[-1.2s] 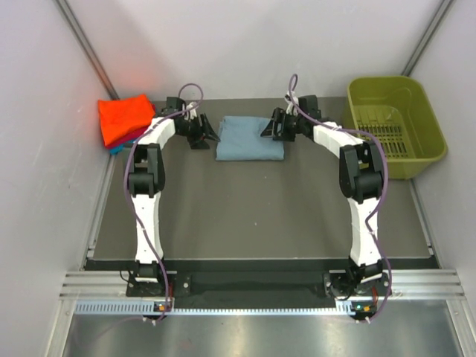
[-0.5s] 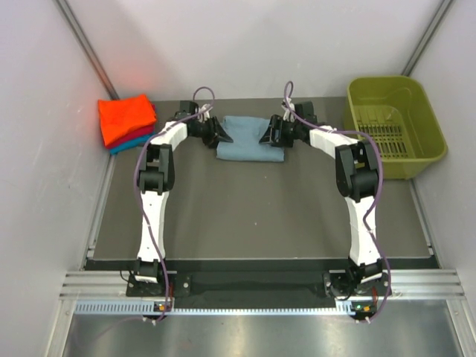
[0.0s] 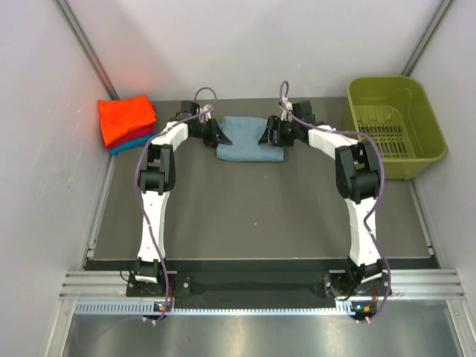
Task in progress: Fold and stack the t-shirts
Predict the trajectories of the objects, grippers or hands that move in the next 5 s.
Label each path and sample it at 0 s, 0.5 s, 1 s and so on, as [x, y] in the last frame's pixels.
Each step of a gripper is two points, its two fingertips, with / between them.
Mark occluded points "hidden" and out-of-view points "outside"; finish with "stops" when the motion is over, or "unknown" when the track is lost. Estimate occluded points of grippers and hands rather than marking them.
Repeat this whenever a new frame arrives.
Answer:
grey-blue folded t-shirt: [250, 139] [224, 129] [186, 119] [162, 110] [151, 97] [147, 93] [140, 90] [138, 101] [133, 104] [126, 102] [121, 101]
robot's left gripper: [230, 144]/[231, 144] [206, 123]/[207, 123] [176, 113]/[177, 113] [151, 97]/[152, 97] [138, 89]/[140, 89] [130, 85]/[132, 86] [124, 78]/[125, 78] [118, 92]/[120, 92] [115, 97]/[117, 97] [106, 89]/[108, 89] [105, 97]/[106, 97]
robot's right gripper: [259, 143]/[272, 144] [272, 118]/[290, 114] [289, 130]/[306, 128] [285, 137]/[301, 136] [285, 136]/[300, 135] [283, 136]/[299, 135] [282, 136]/[298, 135] [283, 139]/[298, 138] [284, 142]/[299, 141] stops

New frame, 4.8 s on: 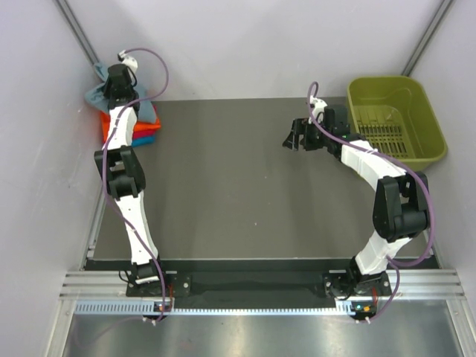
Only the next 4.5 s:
grey-blue folded t-shirt: [121, 100] [121, 102] [144, 93] [152, 93] [146, 106] [144, 102] [136, 113] [127, 118] [123, 118] [123, 118]
robot's left gripper: [104, 90]/[105, 91] [105, 98]/[107, 99] [128, 83]/[130, 83] [128, 83]/[130, 83] [129, 94]/[130, 95] [126, 87]/[128, 87] [106, 106]/[108, 106] [102, 117]/[110, 118] [127, 74]/[141, 78] [144, 106]/[159, 109]
robot's right gripper: [284, 144]/[300, 143] [283, 145]/[299, 143] [283, 147]/[299, 145] [283, 149]/[300, 147] [284, 149]/[300, 148] [280, 151]/[296, 149] [277, 152]/[293, 149] [272, 155]/[288, 151] [273, 155]/[289, 151] [278, 153]/[296, 148]

